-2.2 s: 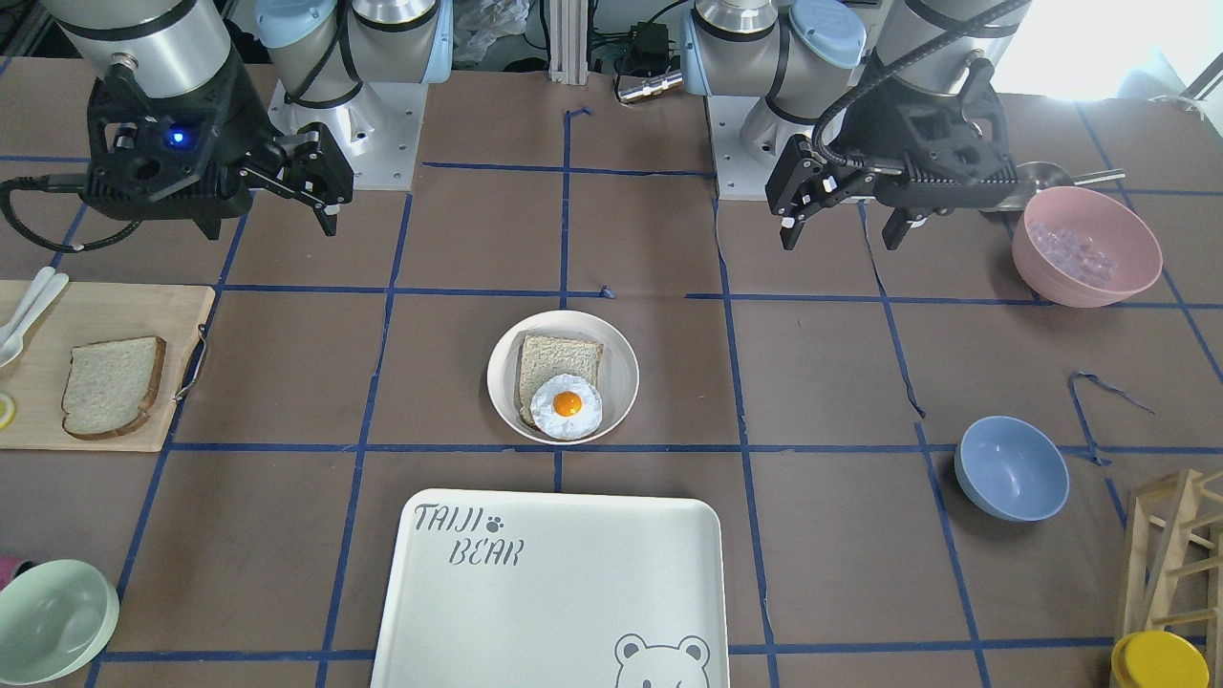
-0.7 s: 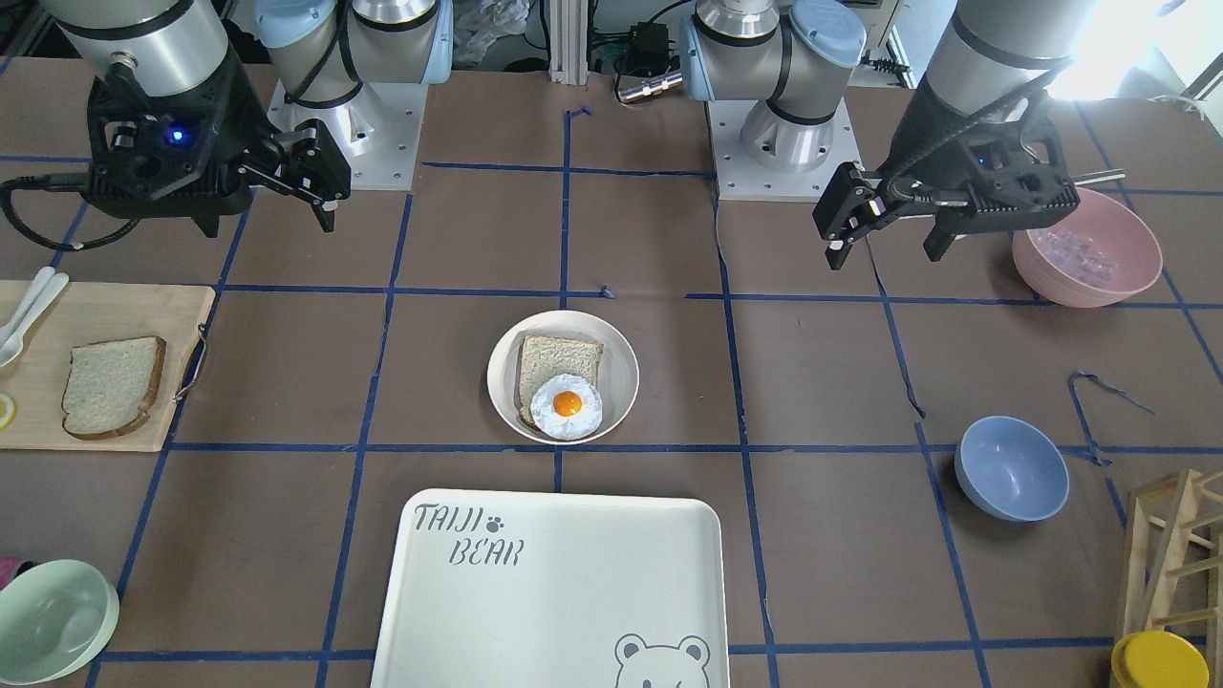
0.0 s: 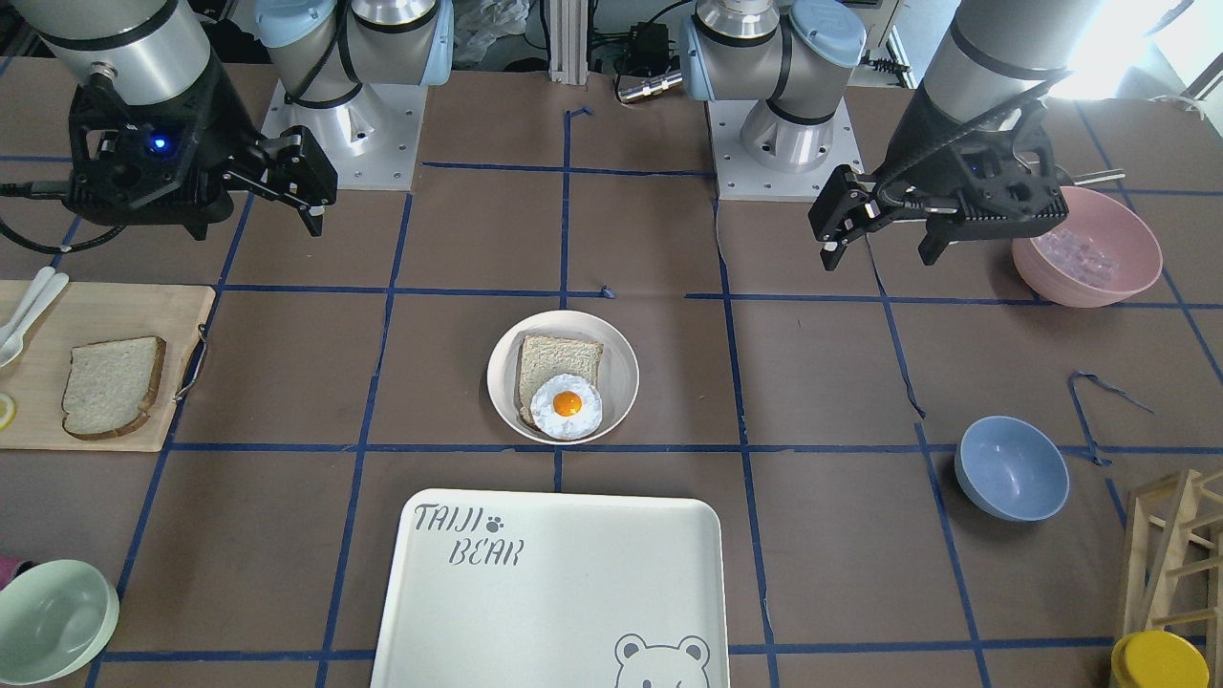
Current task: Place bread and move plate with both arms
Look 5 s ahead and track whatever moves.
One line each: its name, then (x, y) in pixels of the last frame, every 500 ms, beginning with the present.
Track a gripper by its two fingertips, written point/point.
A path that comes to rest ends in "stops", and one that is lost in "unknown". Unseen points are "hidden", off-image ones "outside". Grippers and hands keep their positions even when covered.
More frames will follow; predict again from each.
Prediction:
robot's left gripper: (919, 257)/(829, 263) (895, 257)/(804, 258) (893, 254)/(803, 255) (898, 247)/(807, 248) stops
robot's right gripper: (314, 227)/(210, 231) (314, 226)/(210, 231) (311, 237)/(204, 241) (310, 246)/(204, 246) (293, 252)/(185, 257) (257, 263)/(148, 270) (161, 291)/(73, 307) (74, 372)/(4, 397) (96, 384)/(36, 408) (115, 386)/(56, 409) (125, 385)/(69, 406)

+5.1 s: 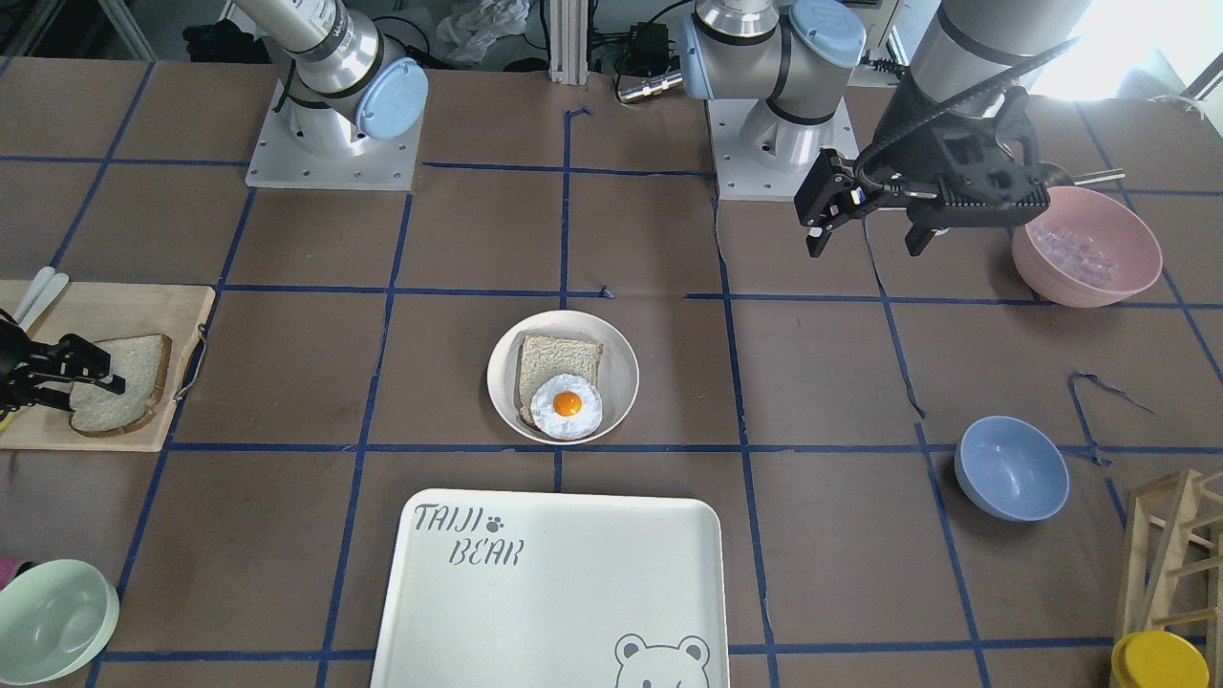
bread slice with brown crust: (119, 384) (114, 368) (110, 353) (106, 331) (284, 332) (492, 339) (533, 346) (574, 354) (586, 367) (583, 372) (578, 376)
robot's right gripper: (124, 386)/(74, 405) (112, 385)/(95, 392) (99, 359)/(93, 360) (97, 328)/(91, 330) (221, 347)/(214, 349) (490, 323)/(484, 325) (578, 340)/(573, 344) (577, 337)/(573, 341) (573, 351)/(568, 358) (574, 361)/(540, 396) (534, 366)/(471, 418)

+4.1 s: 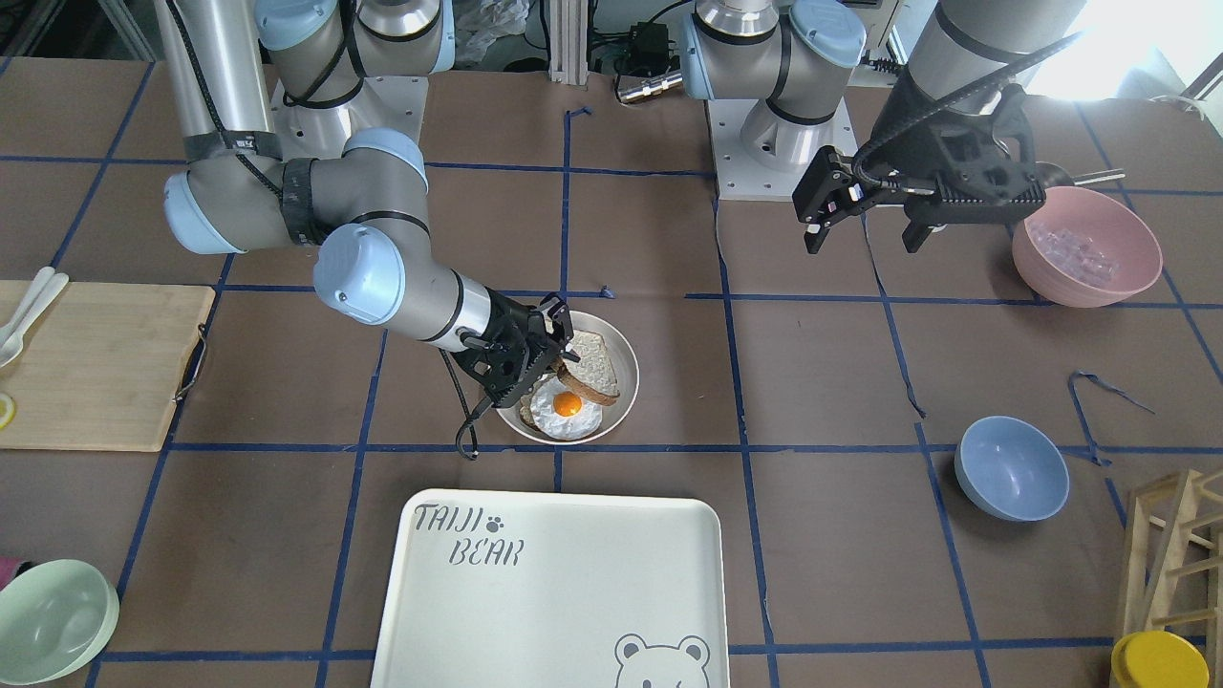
bread slice with brown crust: (587, 369) (582, 373) (577, 377) (573, 380) (573, 380) (573, 380) (576, 380) (579, 381) (591, 397) (597, 451) (599, 531)
round white plate: (562, 376) (562, 376) (562, 376) (562, 376) (562, 376) (562, 376) (564, 376) (568, 377) (580, 394) (587, 451) (590, 536)
pale square bread slice: (558, 376) (558, 376) (558, 376) (558, 376) (558, 376) (558, 376) (560, 377) (562, 379) (576, 398) (581, 455) (582, 540)
fried egg: (566, 405) (566, 405) (566, 405) (566, 405) (566, 405) (566, 405) (568, 406) (572, 408) (586, 426) (595, 487) (599, 578)
robot's left gripper: (902, 245)/(812, 247) (901, 246)/(811, 247) (895, 250)/(806, 251) (838, 281)/(761, 288) (750, 319)/(684, 333) (700, 341)/(643, 354) (672, 355)/(619, 366) (652, 366)/(627, 371) (645, 375)/(640, 375) (666, 418)/(663, 418) (680, 504)/(677, 504)
robot's right gripper: (573, 354)/(567, 362) (572, 362)/(535, 401) (517, 364)/(451, 415) (354, 265)/(254, 305) (328, 203)/(219, 222) (328, 209)/(220, 219) (331, 219)/(224, 226) stops

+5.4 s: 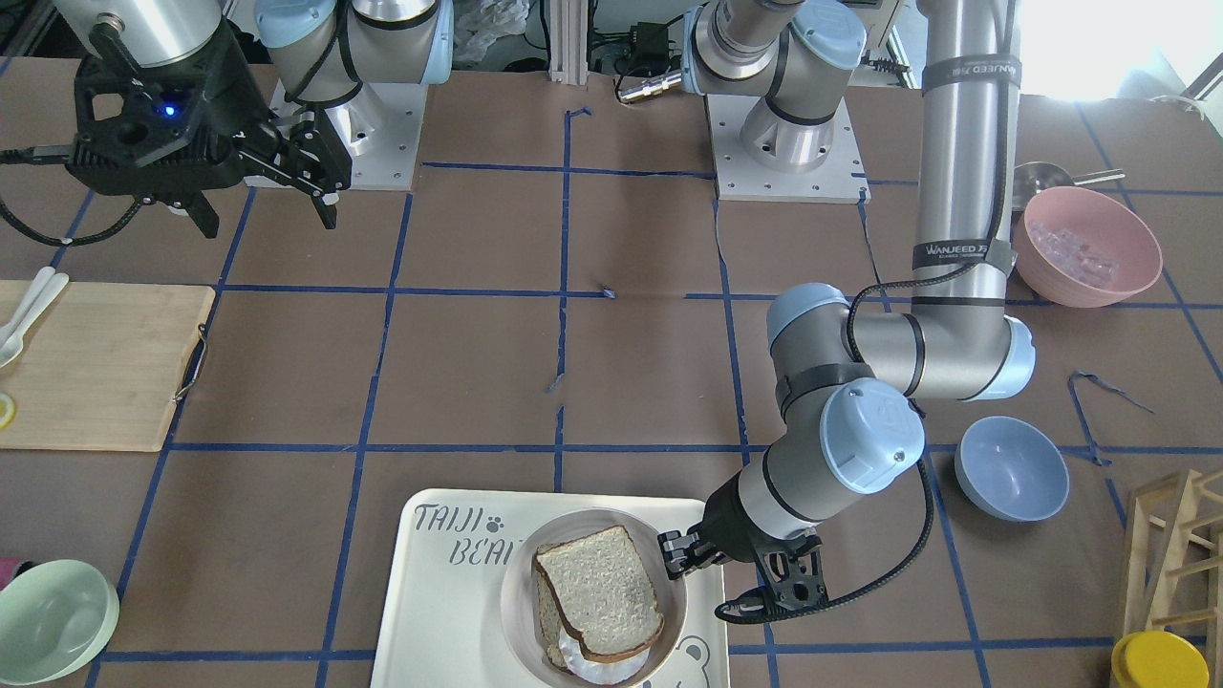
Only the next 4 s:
bread slice with brown crust: (600, 591) (589, 583) (579, 576) (569, 570) stops
round white plate: (592, 598) (581, 592) (570, 586) (560, 581) stops
pale square bread slice: (583, 602) (573, 595) (563, 589) (554, 583) stops
fried egg: (602, 644) (589, 637) (577, 630) (566, 623) stops
robot's left gripper: (674, 568)/(671, 568) (651, 570)/(648, 570) (648, 563)/(633, 564) (688, 541)/(624, 545) (729, 441)/(654, 445) (780, 334)/(697, 337) (838, 282)/(748, 288) (843, 235)/(753, 239) (845, 251)/(754, 250)

